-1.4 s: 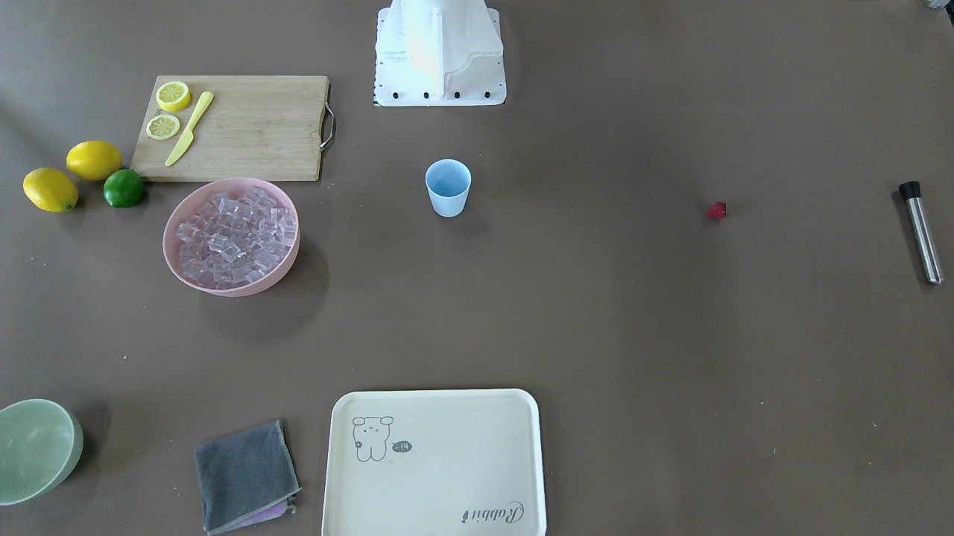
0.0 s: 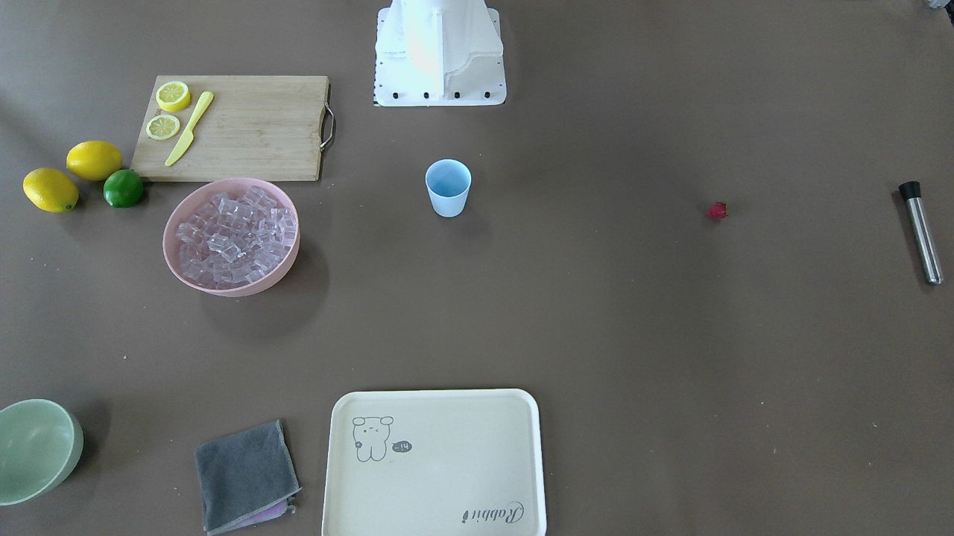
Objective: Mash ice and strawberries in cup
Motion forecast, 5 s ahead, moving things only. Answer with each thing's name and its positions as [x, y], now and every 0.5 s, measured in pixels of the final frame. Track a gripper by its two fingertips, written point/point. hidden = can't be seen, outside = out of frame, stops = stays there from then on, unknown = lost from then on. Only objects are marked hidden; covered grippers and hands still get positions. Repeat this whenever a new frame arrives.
robot's right gripper: outside outside outside outside outside outside [46, 235]/outside [128, 233]/[55, 241] [180, 236]/[110, 244] [198, 238]/[131, 245] [225, 233]/[161, 239]

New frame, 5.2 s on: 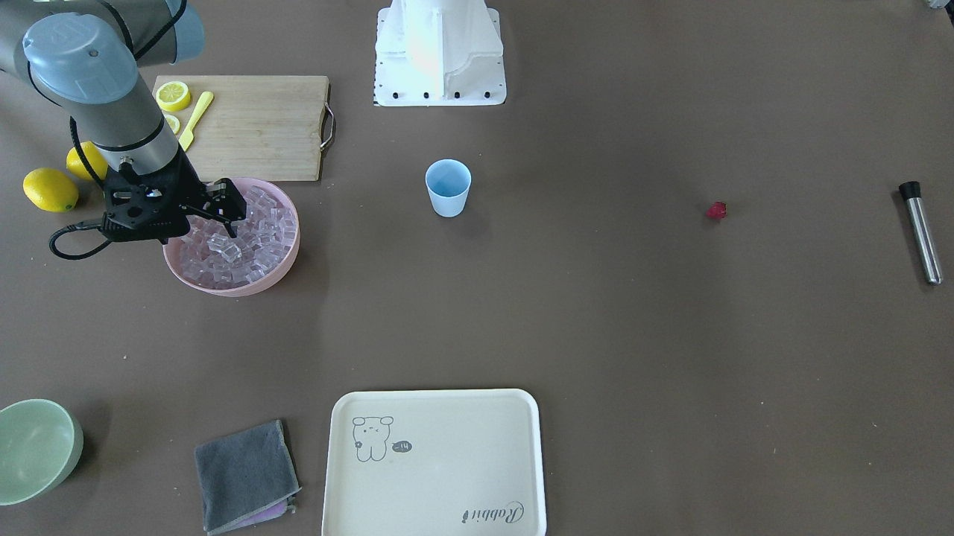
clear ice cube: [225, 247] [225, 247] [225, 247] [226, 248] [231, 250] [229, 250] [214, 243] [234, 234] [283, 221] [341, 200] [399, 180]
robot's right gripper: [232, 233]/[170, 239] [247, 236]/[186, 242] [247, 241]/[190, 246] [255, 237]/[199, 243] [254, 239]/[210, 244] [241, 242]/[224, 244] [225, 243]/[207, 245] [231, 240]/[211, 243] [295, 223]/[275, 229] [364, 195]/[345, 203] [430, 169]/[414, 178]

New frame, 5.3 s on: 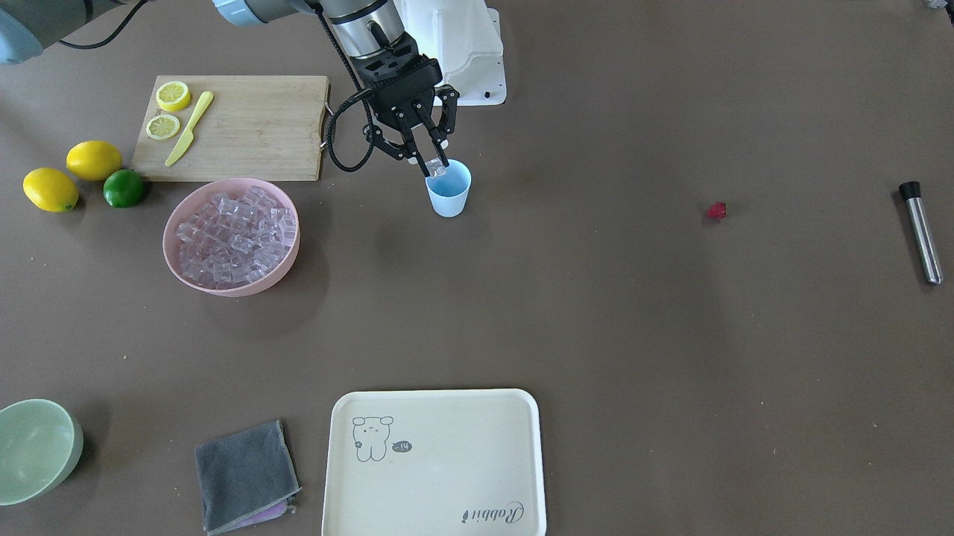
clear ice cube: [435, 167] [444, 180] [448, 182] [450, 178] hidden hidden hidden hidden hidden hidden hidden
robot's right gripper: [446, 166]/[430, 174] [455, 180]/[441, 188] [459, 182]/[445, 190] [461, 176]/[447, 184] [464, 168]/[445, 180] [472, 157]/[424, 186] [413, 194]/[357, 222] [311, 216]/[249, 240] [240, 232]/[178, 246] [247, 230]/[188, 241] [256, 239]/[202, 248]

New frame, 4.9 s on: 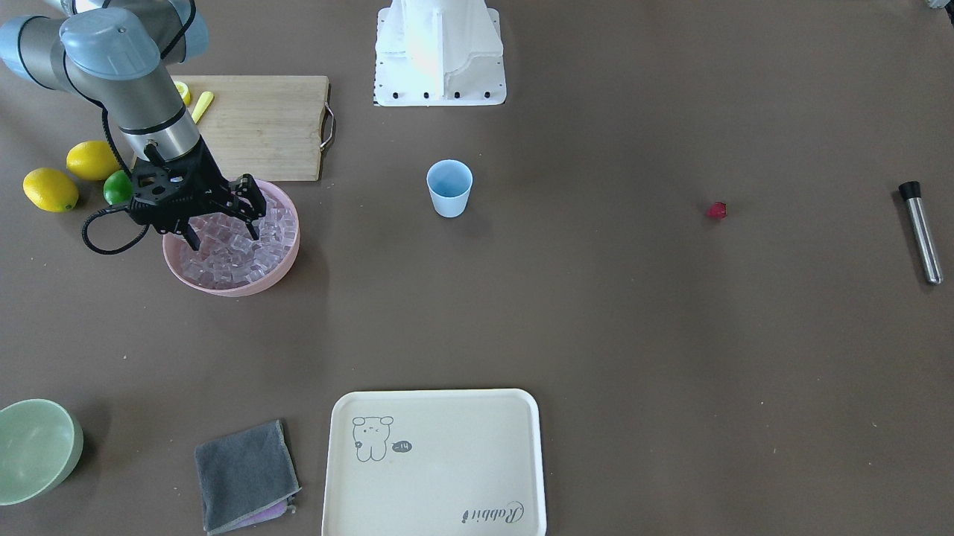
clear ice cube: [240, 244] [240, 244] [240, 244] [238, 244] [235, 244] [223, 244] [255, 237] [308, 227] [364, 202] [399, 188] [420, 182]
robot's right gripper: [257, 236]/[201, 246] [259, 242]/[213, 249] [258, 244]/[213, 251] [258, 244]/[218, 249] [248, 247]/[228, 250] [233, 246]/[212, 248] [256, 248]/[234, 252] [318, 230]/[296, 237] [380, 201]/[360, 210] [420, 180]/[401, 190] [444, 174]/[426, 185]

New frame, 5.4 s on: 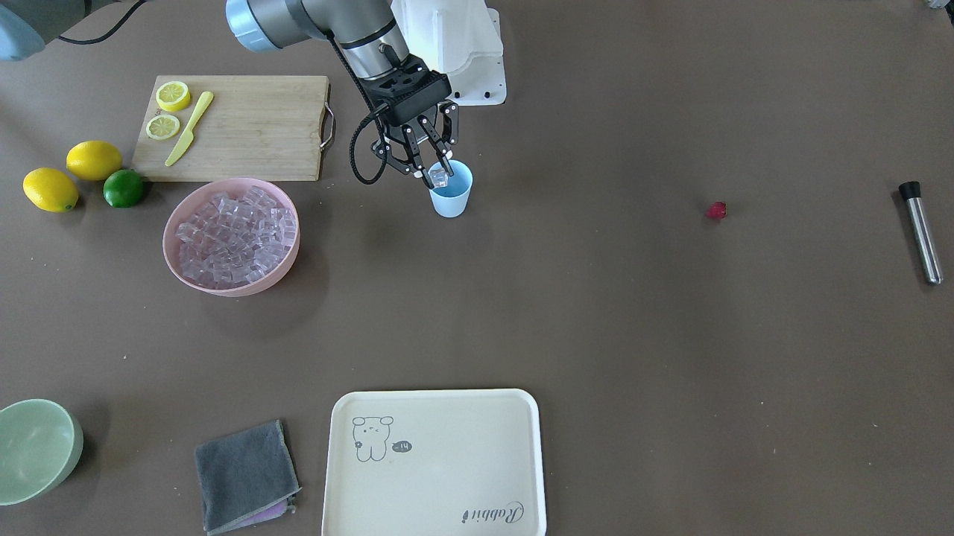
robot's right gripper: [451, 176]/[435, 187] [456, 177]/[439, 187] [459, 172]/[443, 182] [462, 167]/[446, 178] [473, 154]/[433, 181] [456, 165]/[406, 197] [411, 178]/[356, 210] [350, 201]/[291, 230] [248, 221]/[185, 244] [219, 216]/[156, 237] [218, 218]/[158, 236]

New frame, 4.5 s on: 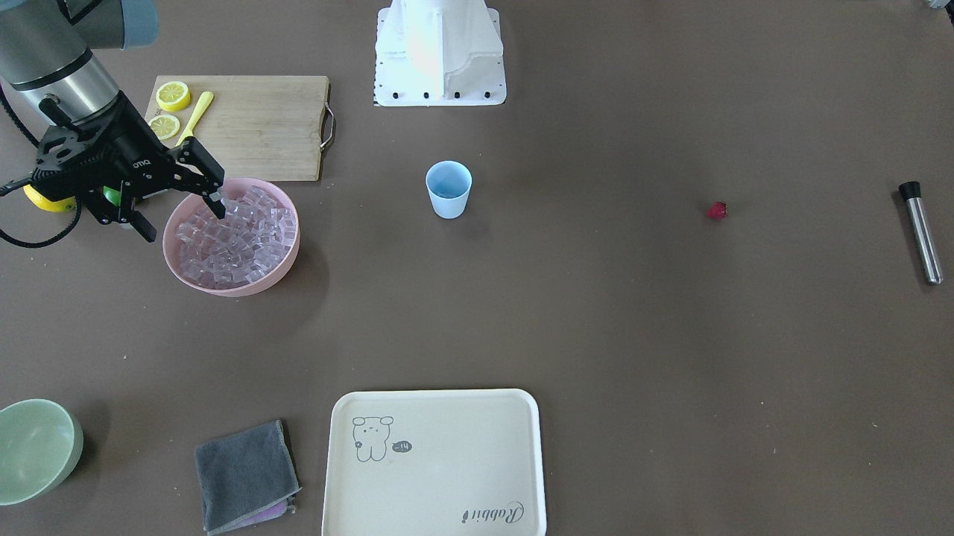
robot's right gripper: [220, 216]/[156, 237] [218, 218]/[157, 236] [246, 214]/[185, 230] [253, 218]/[191, 231] [250, 228]/[190, 238] [251, 234]/[192, 243] [251, 238]/[193, 246] [259, 240]/[201, 246] [258, 247]/[202, 252] [248, 252]/[217, 255] [235, 250]/[219, 252]

